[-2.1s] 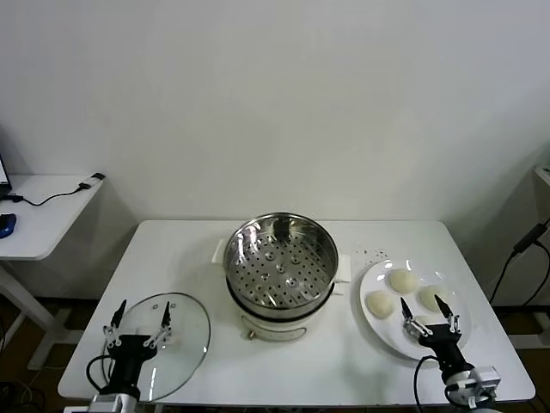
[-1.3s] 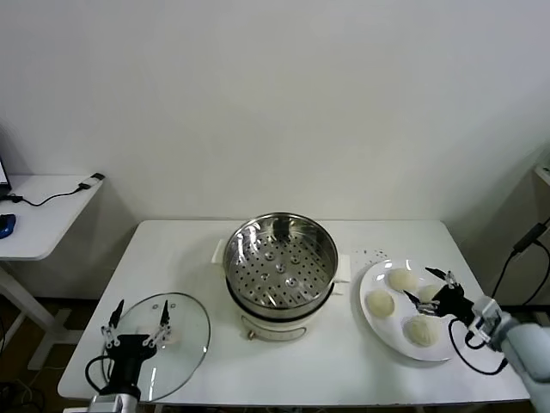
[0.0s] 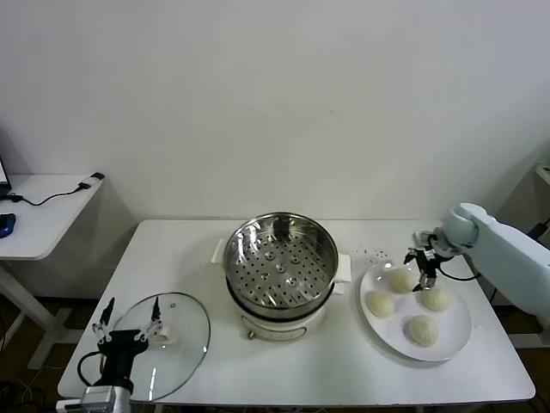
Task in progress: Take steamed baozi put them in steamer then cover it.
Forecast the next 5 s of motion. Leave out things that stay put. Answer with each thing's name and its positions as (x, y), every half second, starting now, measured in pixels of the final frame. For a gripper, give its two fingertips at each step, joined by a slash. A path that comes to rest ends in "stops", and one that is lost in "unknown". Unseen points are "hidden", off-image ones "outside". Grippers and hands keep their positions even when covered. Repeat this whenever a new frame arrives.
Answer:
white baozi: (402, 281) (399, 281) (399, 278) (366, 237) (333, 201) (315, 216) (296, 232) (279, 245) stops
robot's left gripper: (113, 299)/(156, 298) (111, 301)/(154, 300) (110, 304)/(153, 302) (112, 304)/(155, 303) (112, 305)/(155, 304) (110, 304)/(153, 303) (109, 307)/(152, 306) (113, 310)/(156, 308) (117, 307)/(160, 305) (116, 307)/(160, 306) (114, 313)/(158, 311)
robot's right gripper: (404, 266)/(412, 293) (401, 269)/(409, 293) (400, 268)/(408, 289) (370, 219)/(384, 239) (303, 193)/(326, 206) (270, 226)/(295, 229) (268, 244)/(293, 244) (265, 236)/(297, 238) (304, 202)/(331, 222) (371, 227)/(384, 257) (391, 270)/(401, 299)

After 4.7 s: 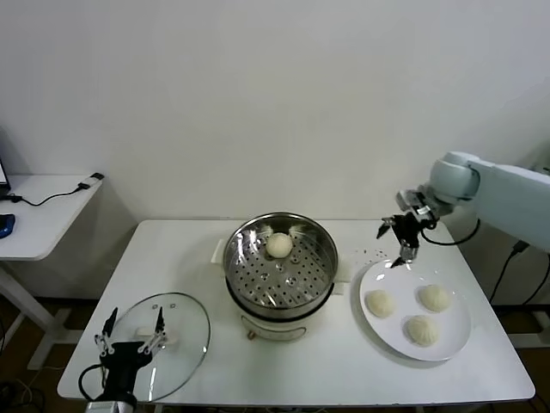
white baozi: (380, 304) (380, 304) (380, 296) (380, 276) (380, 256) (330, 216) (275, 228) (257, 255) (255, 264) (254, 272) (254, 272)
robot's left gripper: (116, 309)/(160, 308) (113, 316)/(156, 315) (112, 319)/(156, 318) (112, 321)/(156, 319) (117, 319)/(161, 318) (121, 319)/(165, 318) (120, 320)/(163, 320) (118, 322)/(161, 321) stops
robot's right gripper: (386, 249)/(397, 278) (388, 283)/(397, 312) (379, 293)/(387, 320) (380, 291)/(387, 315) (378, 236)/(383, 259) (319, 198)/(323, 221) (266, 228)/(271, 252) (255, 256)/(262, 280) (255, 254)/(263, 284) (299, 235)/(309, 265) (376, 259)/(387, 292)

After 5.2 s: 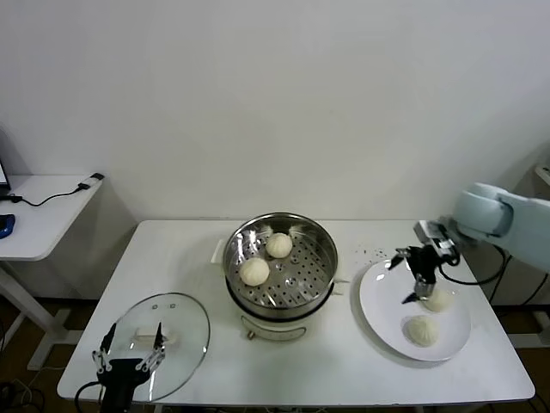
white baozi: (422, 330) (422, 330) (422, 330) (420, 327) (404, 283) (351, 246) (301, 243) (287, 282) (283, 293) stops
robot's left gripper: (115, 324)/(159, 323) (115, 328)/(160, 327) (114, 331)/(158, 329) (114, 332)/(158, 331) (116, 331)/(160, 330) (119, 331)/(163, 331) (118, 332)/(162, 332) (117, 336)/(161, 335) (116, 339)/(160, 338) (119, 336)/(162, 336) (118, 333)/(162, 333)
robot's right gripper: (399, 278)/(411, 312) (423, 308)/(435, 341) (419, 314)/(431, 347) (417, 317)/(428, 344) (396, 271)/(412, 295) (336, 212)/(361, 226) (281, 247)/(309, 252) (272, 285)/(302, 286) (266, 294)/(301, 293) (276, 258)/(311, 264) (340, 215)/(362, 242)

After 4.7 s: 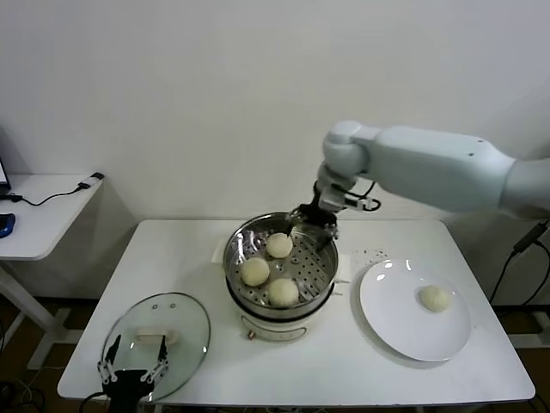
white baozi: (435, 298) (435, 298) (435, 298) (434, 298) (433, 298) (422, 276) (375, 230) (336, 224) (308, 248) (305, 263) (305, 265)
robot's right gripper: (295, 231)/(326, 247) (374, 221)/(389, 250) (421, 257)/(431, 286) (435, 282)/(444, 311) (433, 289)/(440, 313) (424, 272)/(429, 294) (376, 213)/(379, 236) (322, 210)/(324, 233) (305, 239)/(308, 262) (307, 254)/(312, 281) (308, 241)/(313, 269)

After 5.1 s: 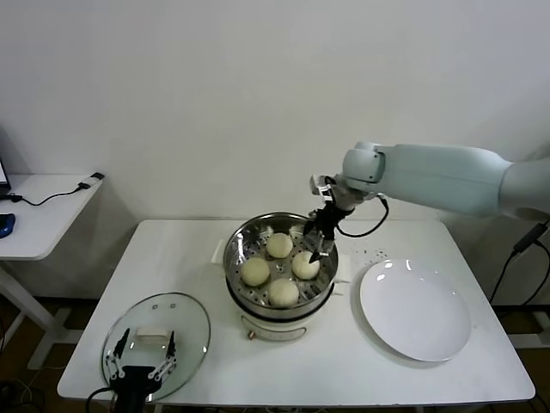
glass lid with white handle: (156, 347) (156, 347) (156, 347) (156, 347) (156, 347) (156, 347) (156, 347) (156, 345) (155, 344) (142, 333) (134, 303)
robot's left gripper: (129, 329)/(172, 332) (124, 330)/(168, 331) (124, 331)/(169, 334) (116, 322)/(149, 339) (134, 322)/(143, 344) (138, 319)/(144, 339) (143, 310)/(149, 330) (148, 309)/(153, 323) (152, 313)/(154, 316) (139, 305)/(140, 306) (120, 273)/(122, 275)
robot's right gripper: (307, 235)/(312, 264) (303, 203)/(298, 233) (342, 182)/(321, 205) (392, 206)/(366, 217) (424, 242)/(396, 248) (431, 259)/(402, 264) (434, 267)/(404, 272) (434, 275)/(405, 280) (435, 281)/(405, 286) (439, 281)/(409, 286) (441, 275)/(411, 281)

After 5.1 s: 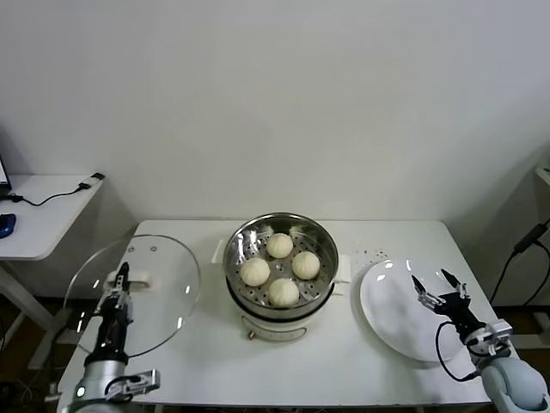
glass lid with white handle: (132, 296) (179, 263) (234, 252) (284, 256) (282, 260) stops
robot's left gripper: (124, 265)/(125, 267) (172, 230)/(173, 233) (227, 217)/(227, 219) (274, 220)/(275, 222) (281, 225)/(281, 227) (276, 228)/(277, 230) (277, 229)/(277, 231) (274, 230)/(274, 232) (266, 227)/(268, 243) (238, 228)/(251, 253) (181, 236)/(213, 257)

